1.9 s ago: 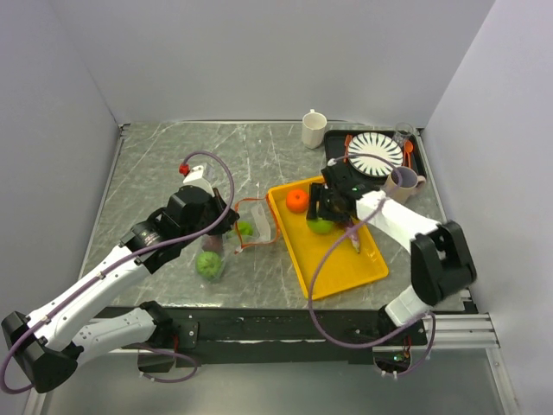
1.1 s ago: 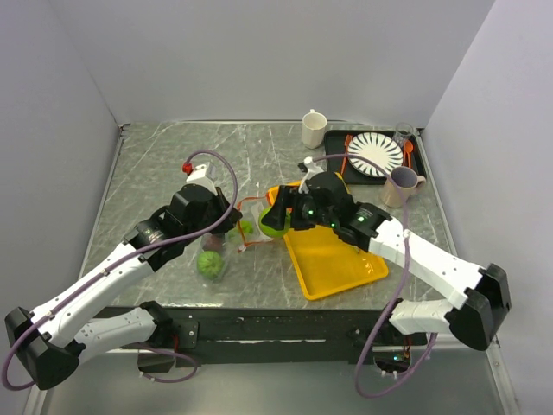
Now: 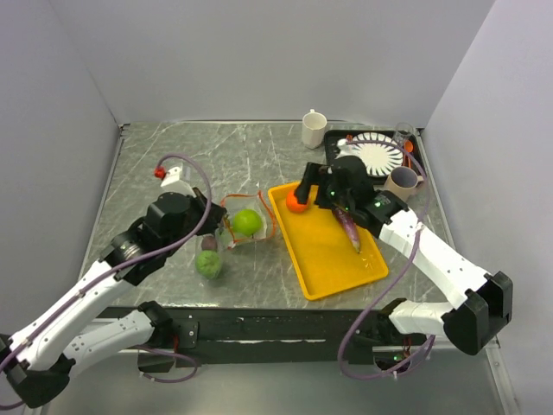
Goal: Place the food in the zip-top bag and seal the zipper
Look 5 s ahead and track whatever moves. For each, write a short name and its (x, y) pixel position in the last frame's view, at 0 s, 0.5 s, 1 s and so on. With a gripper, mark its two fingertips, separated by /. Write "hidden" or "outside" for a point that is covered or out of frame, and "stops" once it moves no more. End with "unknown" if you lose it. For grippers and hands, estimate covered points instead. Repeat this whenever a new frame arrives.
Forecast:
clear zip-top bag with orange zipper: (230, 235) (237, 240) (238, 240) (238, 241) (238, 241) (238, 241) (237, 242) (237, 244) (237, 245) (235, 243) (235, 239)
smooth green apple: (246, 222) (251, 231) (251, 232) (252, 232) (252, 233) (252, 233) (252, 233) (251, 233) (250, 233) (248, 232) (247, 231)
slender purple eggplant: (347, 227) (347, 227) (347, 227) (340, 228) (333, 231) (312, 228) (291, 227) (272, 230) (256, 232) (247, 234) (237, 236)
light green oblong fruit: (232, 233) (231, 245) (231, 246) (231, 246) (231, 246) (231, 246) (230, 247) (229, 249) (228, 250) (223, 253) (221, 254)
robot's left gripper: (225, 209)/(225, 209) (242, 216)/(242, 216) (245, 217)/(245, 217) (247, 218)/(247, 218) (246, 219)/(246, 219) (247, 218)/(247, 218) (247, 218)/(247, 218) (252, 221)/(252, 221) (250, 224)/(250, 224) (247, 224)/(247, 224) (232, 216)/(232, 216)
robot's right gripper: (295, 193)/(323, 196) (318, 217)/(346, 217) (328, 219)/(355, 221) (330, 225)/(345, 227) (328, 228)/(337, 229) (311, 224)/(320, 225) (279, 236)/(287, 235) (261, 228)/(270, 226) (249, 228)/(257, 229) (247, 220)/(263, 222) (274, 220)/(292, 221)

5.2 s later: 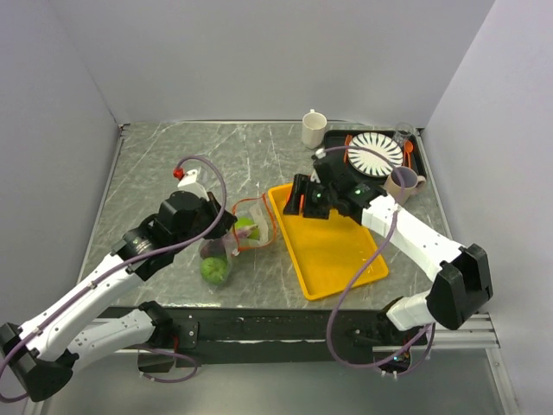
orange fruit: (297, 201) (297, 201) (298, 201) (299, 201) (293, 199) (278, 201) (254, 215) (234, 223) (222, 227) stops
robot's left gripper: (235, 218)/(235, 218) (240, 211)/(240, 211) (241, 211)/(241, 211) (241, 211)/(241, 211) (241, 212)/(241, 212) (243, 213)/(243, 213) (244, 213)/(244, 213) (224, 207)/(224, 207) (236, 213)/(236, 213) stops
robot's right gripper: (284, 212)/(303, 215) (287, 205)/(313, 206) (285, 198)/(311, 199) (289, 202)/(309, 203) (293, 199)/(314, 201) (260, 204)/(280, 203) (241, 217)/(262, 215) (249, 202)/(275, 200) (305, 182)/(332, 187) (312, 184)/(339, 188) (315, 185)/(340, 189)

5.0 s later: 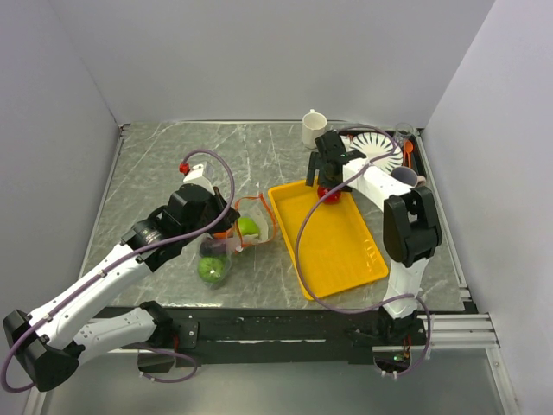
shiny red apple: (328, 191) (328, 191) (328, 191) (328, 191) (328, 191) (327, 195) (298, 203) (272, 215) (253, 221) (239, 222) (237, 222)
robot's left gripper: (238, 214)/(238, 214) (238, 214)/(238, 214) (240, 214)/(240, 214) (240, 214)/(240, 214) (240, 214)/(240, 214) (240, 215)/(240, 215) (242, 214)/(242, 214) (243, 215)/(243, 215) (238, 215)/(238, 215) (227, 211)/(227, 211) (223, 210)/(223, 210)
robot's right gripper: (315, 185)/(341, 189) (318, 187)/(339, 191) (316, 193)/(340, 196) (315, 194)/(340, 197) (315, 194)/(339, 197) (316, 193)/(336, 196) (288, 194)/(309, 196) (264, 213)/(284, 213) (238, 220)/(259, 218) (236, 207)/(262, 203) (261, 215)/(285, 214)

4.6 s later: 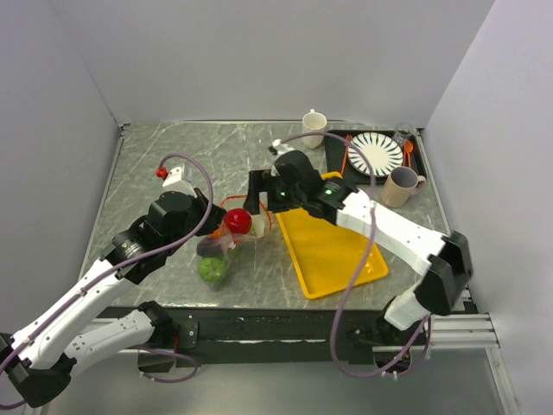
clear zip-top bag with orange zipper: (230, 237) (230, 236) (234, 227) (238, 215) (232, 221) (228, 219) (231, 219) (234, 219) (243, 220) (246, 221) (247, 222)
smooth green apple: (246, 227) (246, 227) (249, 219) (253, 211) (251, 224) (248, 224) (249, 222) (251, 221) (254, 214) stops
slender purple eggplant: (230, 241) (230, 241) (234, 233) (236, 223) (230, 230) (227, 228) (229, 227) (232, 227) (242, 227) (246, 228) (247, 229)
orange fruit: (217, 228) (217, 228) (223, 217) (234, 201) (232, 208) (228, 206) (229, 206) (231, 206) (233, 205) stops
shiny red apple: (238, 221) (237, 222) (236, 215) (231, 205) (225, 211) (218, 207) (218, 206) (221, 206) (232, 207) (237, 209) (238, 209)
bumpy green fruit: (211, 269) (212, 269) (220, 259) (227, 244) (216, 250) (214, 248) (215, 248) (218, 248) (225, 247) (228, 248) (230, 249)
dark purple round fruit: (207, 248) (208, 248) (216, 239) (226, 225) (221, 231) (217, 229) (218, 228) (221, 228) (232, 228) (234, 229) (236, 230)
light green oblong fruit: (225, 256) (226, 255) (235, 245) (248, 233) (241, 244) (239, 243) (240, 241) (242, 240) (249, 239) stops
robot's left gripper: (224, 211)/(224, 211) (224, 210)/(224, 210) (228, 203)/(228, 203) (224, 191)/(224, 191) (219, 196)/(226, 194) (188, 199)/(208, 194) (189, 213)/(206, 207) (193, 212)/(211, 210) (197, 211)/(220, 204) (224, 224)/(239, 213) (231, 234)/(239, 221)
robot's right gripper: (245, 206)/(272, 202) (262, 219)/(280, 219) (260, 213)/(260, 213) (248, 198)/(248, 198) (240, 213)/(240, 213) (234, 205)/(234, 205) (242, 200)/(242, 200) (247, 196)/(247, 196) (265, 204)/(265, 204) (275, 208)/(275, 208) (276, 207)/(276, 207)

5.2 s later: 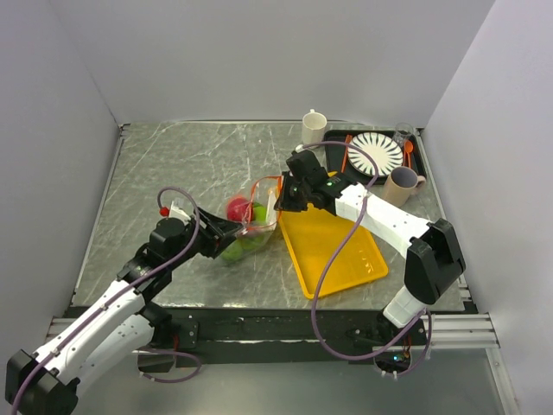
robot's left gripper: (234, 237)/(240, 224) (240, 228)/(243, 221) (242, 224)/(242, 224) (242, 224)/(242, 224) (242, 225)/(242, 225) (242, 226)/(242, 226) (242, 226)/(242, 226) (242, 225)/(242, 225) (241, 228)/(241, 228) stops
robot's right gripper: (276, 207)/(276, 207) (276, 207)/(276, 207) (277, 207)/(279, 207) (266, 202)/(276, 204) (243, 229)/(253, 232) (239, 229)/(248, 232) (242, 231)/(246, 233) (239, 230)/(249, 233) (240, 227)/(249, 230) (243, 228)/(249, 230) (245, 230)/(249, 231)

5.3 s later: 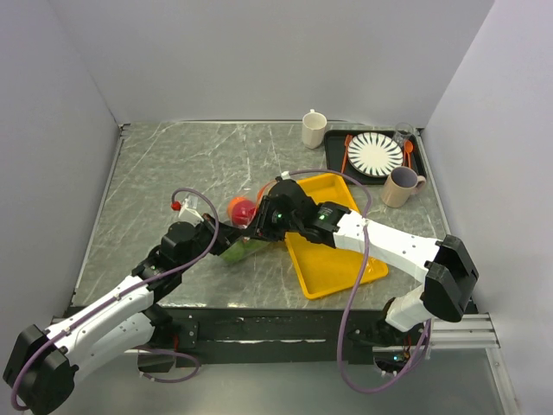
robot's left gripper: (244, 230)/(244, 230) (243, 231)/(245, 230) (244, 228)/(245, 228) (240, 232)/(245, 226) (242, 234)/(247, 222) (237, 235)/(238, 220) (248, 237)/(247, 223) (250, 232)/(248, 223) (251, 228)/(250, 224) (252, 226)/(252, 226) (252, 229)/(252, 229)
robot's right gripper: (245, 233)/(250, 235) (248, 232)/(248, 232) (248, 229)/(248, 229) (251, 225)/(251, 225) (254, 224)/(254, 224) (254, 224)/(254, 224) (256, 226)/(256, 226) (255, 225)/(255, 225) stops

